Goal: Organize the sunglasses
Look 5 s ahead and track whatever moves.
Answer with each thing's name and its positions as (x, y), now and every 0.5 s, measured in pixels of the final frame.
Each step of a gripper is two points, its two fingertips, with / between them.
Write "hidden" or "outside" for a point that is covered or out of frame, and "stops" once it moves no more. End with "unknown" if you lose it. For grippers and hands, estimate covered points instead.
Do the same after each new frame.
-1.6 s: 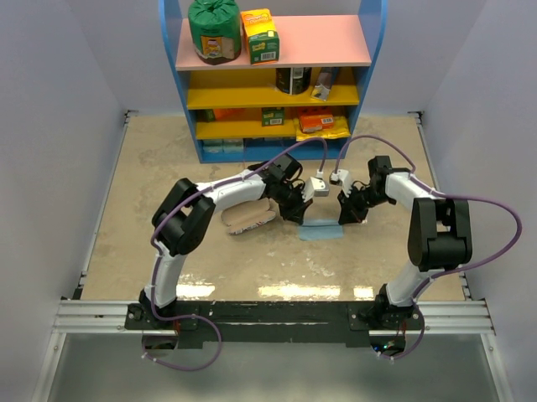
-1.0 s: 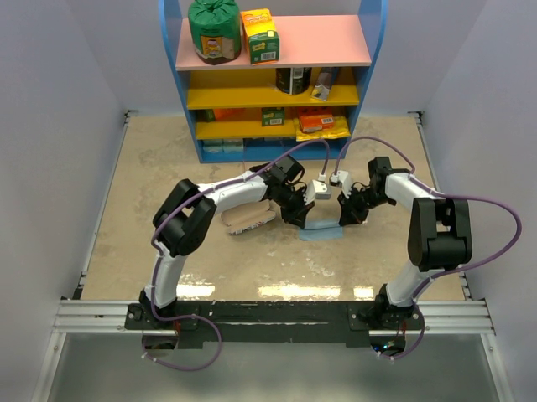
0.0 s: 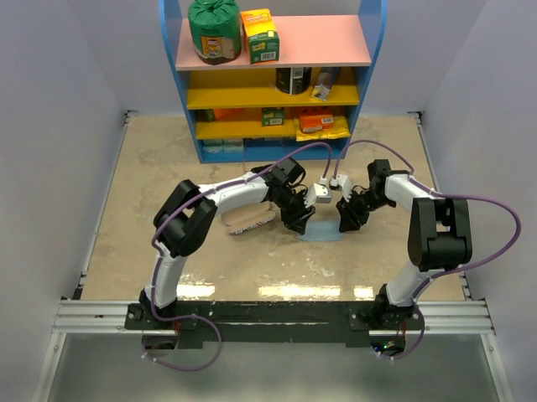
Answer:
light blue cleaning cloth: (321, 231) (320, 231) (320, 231) (320, 231) (320, 231) (322, 229) (322, 229) (317, 221) (292, 205) (268, 205) (250, 212)
robot's left gripper: (303, 226)/(304, 233) (300, 214)/(303, 229) (295, 212)/(299, 227) (295, 214)/(299, 228) (297, 215)/(300, 229) (303, 216)/(305, 226) (304, 223)/(304, 223) (303, 215)/(303, 215) (282, 199)/(282, 199) (246, 202)/(246, 202) (229, 212)/(229, 212)
robot's right gripper: (340, 230)/(343, 224) (338, 225)/(343, 216) (337, 224)/(343, 215) (335, 223)/(338, 218) (337, 222)/(337, 221) (338, 220)/(338, 220) (338, 220)/(338, 220) (335, 210)/(335, 210) (308, 192)/(308, 192) (277, 195)/(277, 195) (266, 202)/(266, 202)

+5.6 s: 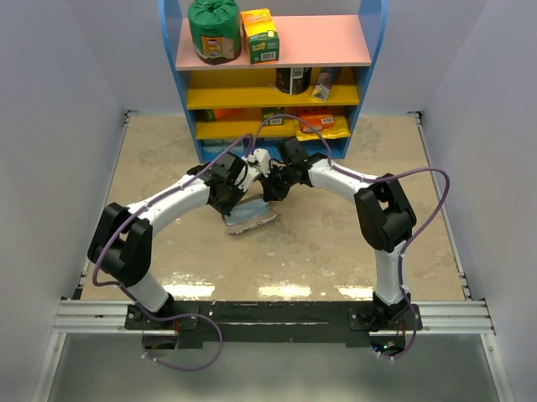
robot's left gripper: (227, 212)/(227, 212) (228, 209)/(228, 209) (226, 208)/(226, 208) (226, 208)/(226, 208) (232, 208)/(232, 208) (235, 213)/(235, 213) (239, 217)/(239, 217) (232, 222)/(232, 222) stops

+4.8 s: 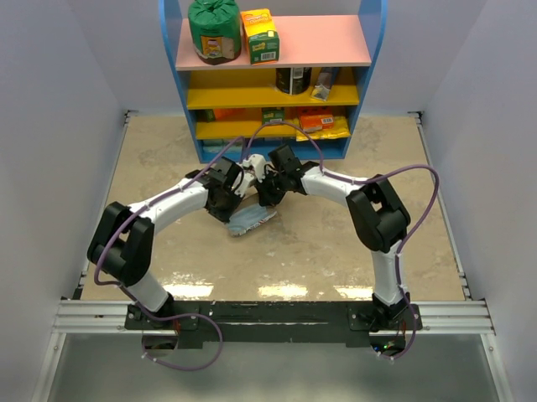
light blue cleaning cloth: (248, 218) (247, 217) (247, 216) (247, 215) (253, 212) (255, 211) (255, 209) (253, 209) (251, 210) stops
robot's left gripper: (228, 222)/(228, 222) (228, 220)/(228, 220) (228, 219)/(228, 219) (226, 218)/(230, 220) (223, 217)/(231, 223) (222, 211)/(236, 221) (224, 207)/(242, 228) (201, 198)/(222, 216) (191, 192)/(215, 209) stops
robot's right gripper: (260, 204)/(260, 203) (258, 201)/(258, 201) (259, 199)/(260, 198) (259, 199)/(260, 198) (260, 199)/(265, 194) (259, 194)/(267, 185) (253, 177)/(268, 162) (269, 187)/(282, 172) (281, 204)/(291, 191) (272, 215)/(279, 202) (284, 172)/(294, 152)

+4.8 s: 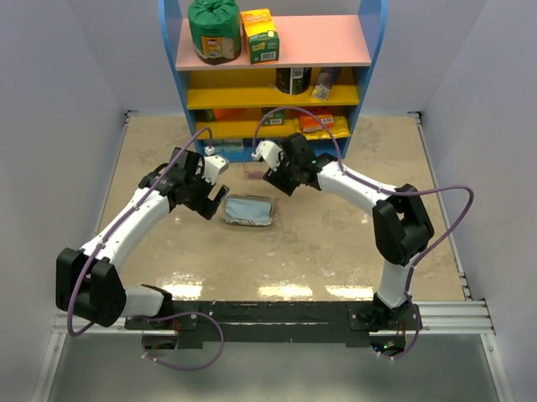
pink sunglasses: (260, 173) (261, 173) (262, 170) (266, 166) (277, 170) (292, 183) (280, 210) (278, 221) (275, 216) (271, 212) (269, 204)
robot's left gripper: (191, 195)/(215, 211) (191, 196)/(214, 212) (191, 195)/(214, 211) (190, 195)/(214, 212) (190, 194)/(213, 211) (191, 195)/(214, 212) (203, 175)/(225, 194) (229, 169)/(248, 192) (242, 174)/(259, 200) (252, 187)/(264, 214) (251, 175)/(266, 202)
robot's right gripper: (282, 187)/(292, 170) (281, 180)/(287, 160) (282, 178)/(287, 162) (282, 172)/(282, 171) (290, 182)/(290, 181) (311, 195)/(311, 195) (303, 227)/(303, 227) (305, 232)/(305, 231) (296, 225)/(296, 224) (290, 216)/(290, 215) (290, 210)/(290, 209)

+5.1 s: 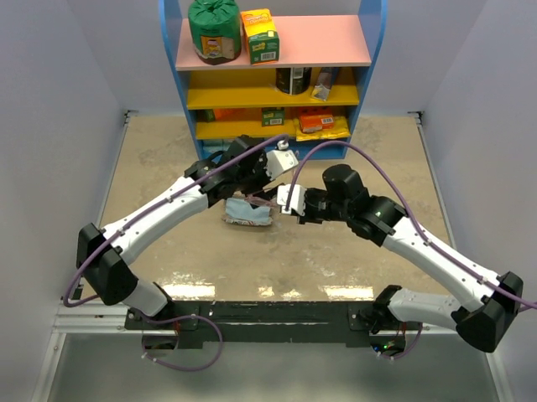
pink sunglasses: (269, 199) (275, 193) (279, 194) (277, 215) (274, 234) (270, 234) (270, 219) (271, 206) (268, 197) (255, 184) (245, 187)
robot's left gripper: (252, 167)/(266, 195) (247, 169)/(260, 198) (233, 172)/(247, 201) (234, 163)/(250, 188) (250, 168)/(264, 193) (271, 176)/(282, 201) (269, 178)/(279, 206) (254, 165)/(269, 191) (211, 163)/(233, 184) (176, 176)/(201, 193) (174, 189)/(199, 206)
robot's right gripper: (291, 205)/(291, 205) (297, 199)/(297, 198) (302, 201)/(303, 200) (297, 224)/(297, 223) (294, 236)/(294, 236) (290, 236)/(290, 235) (292, 220)/(292, 219) (290, 217)/(290, 216) (292, 214)/(292, 213) (275, 192)/(276, 191) (267, 195)/(267, 194)

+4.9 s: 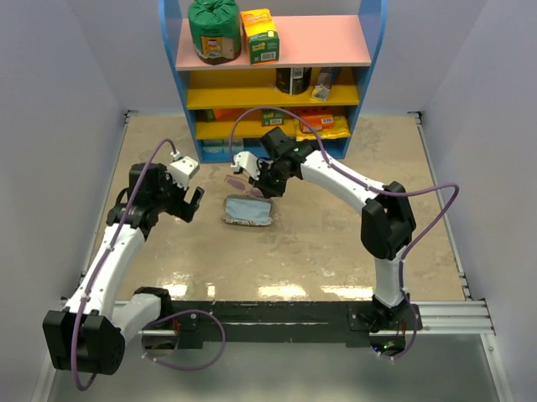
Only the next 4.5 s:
pink sunglasses: (245, 187) (246, 185) (245, 183) (244, 188) (242, 195) (242, 195) (243, 197) (245, 208) stops
robot's right gripper: (267, 195)/(267, 195) (268, 192)/(268, 191) (268, 189)/(268, 188) (264, 195)/(264, 195) (262, 203)/(262, 202) (264, 203)/(264, 203) (264, 201)/(264, 200) (267, 213)/(267, 212) stops

